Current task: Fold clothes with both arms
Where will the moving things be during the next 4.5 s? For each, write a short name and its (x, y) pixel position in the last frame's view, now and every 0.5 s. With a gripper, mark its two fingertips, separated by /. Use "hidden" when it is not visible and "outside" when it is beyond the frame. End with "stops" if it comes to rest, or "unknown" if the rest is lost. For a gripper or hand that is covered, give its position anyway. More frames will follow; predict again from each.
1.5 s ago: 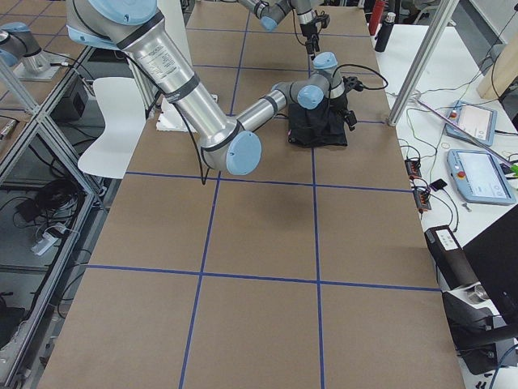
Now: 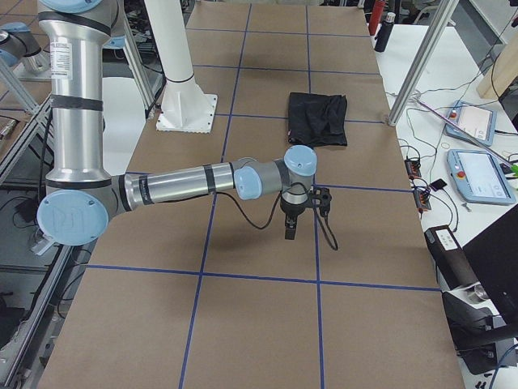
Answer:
robot's right gripper: (290, 214)/(289, 237) (279, 228)/(275, 255) (274, 235)/(264, 263) (271, 241)/(260, 268) (265, 245)/(260, 272) (251, 253)/(250, 281) stops

